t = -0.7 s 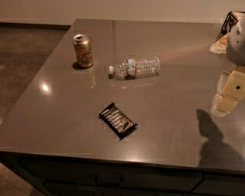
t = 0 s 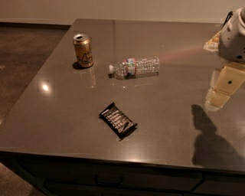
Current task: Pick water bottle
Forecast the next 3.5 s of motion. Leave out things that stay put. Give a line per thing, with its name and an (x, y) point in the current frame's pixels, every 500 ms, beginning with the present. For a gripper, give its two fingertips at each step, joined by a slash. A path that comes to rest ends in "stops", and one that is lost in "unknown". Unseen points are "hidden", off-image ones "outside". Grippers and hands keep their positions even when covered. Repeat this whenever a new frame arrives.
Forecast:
clear plastic water bottle: (136, 67) (136, 67) (136, 67) (136, 67) (137, 69) (136, 68) (134, 65) (132, 57)
robot gripper: (211, 108)/(213, 85) (193, 99)/(195, 77) (175, 89)/(177, 68) (158, 82)/(160, 62) (147, 80)/(148, 62) (143, 77)/(144, 62) (140, 72)/(141, 64) (139, 63)/(140, 56)

